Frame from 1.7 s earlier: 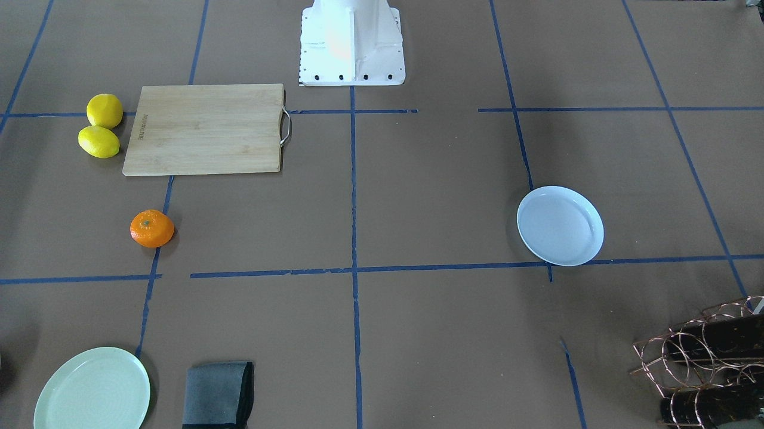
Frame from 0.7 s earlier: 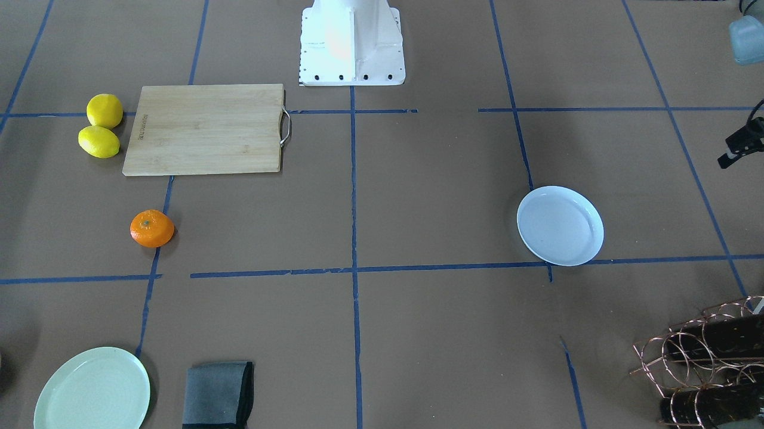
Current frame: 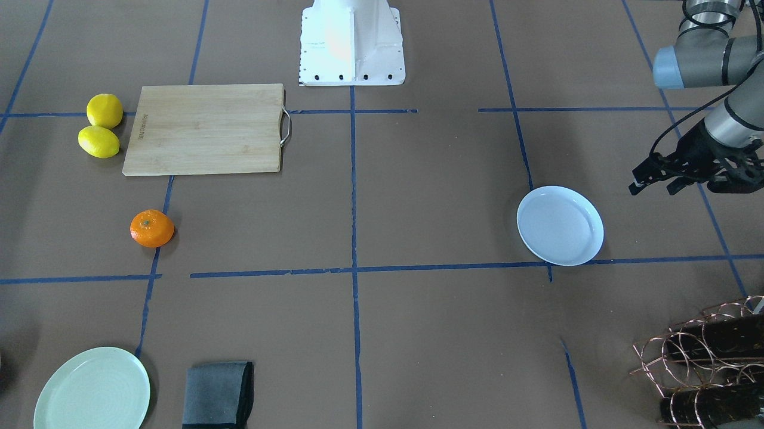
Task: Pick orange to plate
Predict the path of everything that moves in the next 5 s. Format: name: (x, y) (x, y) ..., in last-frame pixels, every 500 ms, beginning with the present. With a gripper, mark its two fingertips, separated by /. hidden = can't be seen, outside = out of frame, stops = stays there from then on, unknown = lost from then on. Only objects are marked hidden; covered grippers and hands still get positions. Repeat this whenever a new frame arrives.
pale blue plate: (560, 225) (560, 225) (560, 225) (560, 225) (560, 225) (559, 227) (557, 229) (556, 232) (448, 213) (379, 203) (364, 204)
robot's left gripper: (669, 192)/(633, 191) (626, 207)/(595, 209) (615, 216)/(588, 218) (607, 216)/(585, 217) (602, 215)/(583, 216) (596, 214)/(588, 215) (624, 210)/(623, 210) (619, 210)/(618, 210) (475, 195)/(474, 196) (401, 184)/(400, 185) (395, 185)/(390, 186)

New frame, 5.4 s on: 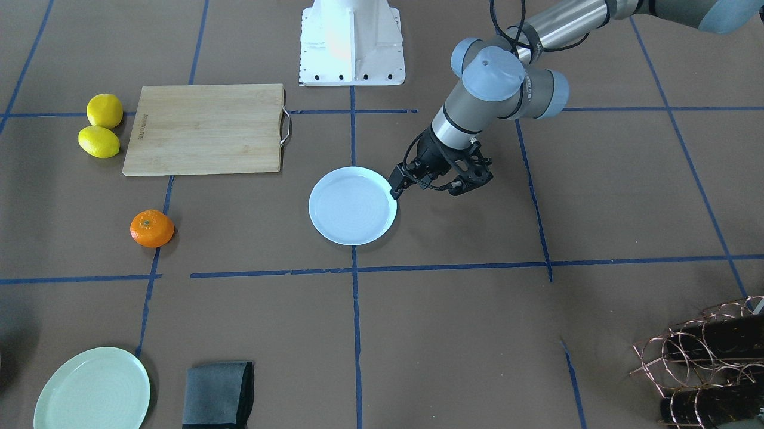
orange: (152, 228) (152, 228) (152, 228) (152, 228) (152, 228) (154, 228) (164, 226) (205, 212) (246, 205) (288, 206) (331, 207)
robot's left gripper: (421, 187)/(395, 195) (475, 178)/(437, 187) (571, 178)/(527, 184) (644, 184)/(595, 188) (657, 184)/(608, 188) (659, 184)/(610, 188) (660, 185)/(611, 189) (665, 185)/(615, 187) (716, 180)/(663, 179) (750, 170)/(696, 166) (752, 172)/(699, 169)
robot's right gripper: outside (42, 195)/outside (143, 212)/(95, 217) (167, 213)/(122, 220) (175, 220)/(130, 226) (181, 227)/(136, 233) (179, 229)/(143, 234) (209, 214)/(171, 220) (286, 201)/(250, 205) (347, 202)/(313, 205) (365, 210)/(332, 211)

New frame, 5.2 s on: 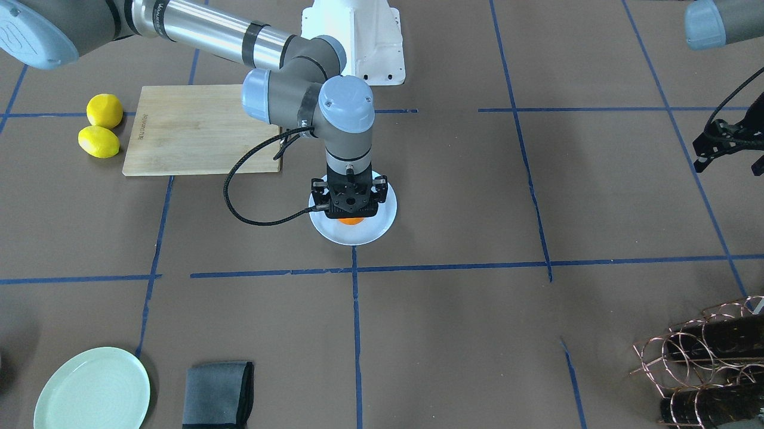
robot's left gripper: (753, 172)/(699, 169) (752, 173)/(699, 170) (756, 169)/(703, 165) outside/(736, 152) outside outside stops
robot's right gripper: (368, 210)/(334, 212) (377, 203)/(335, 205) (344, 195)/(296, 198) (202, 204)/(147, 213) (27, 204)/outside outside outside outside outside outside outside

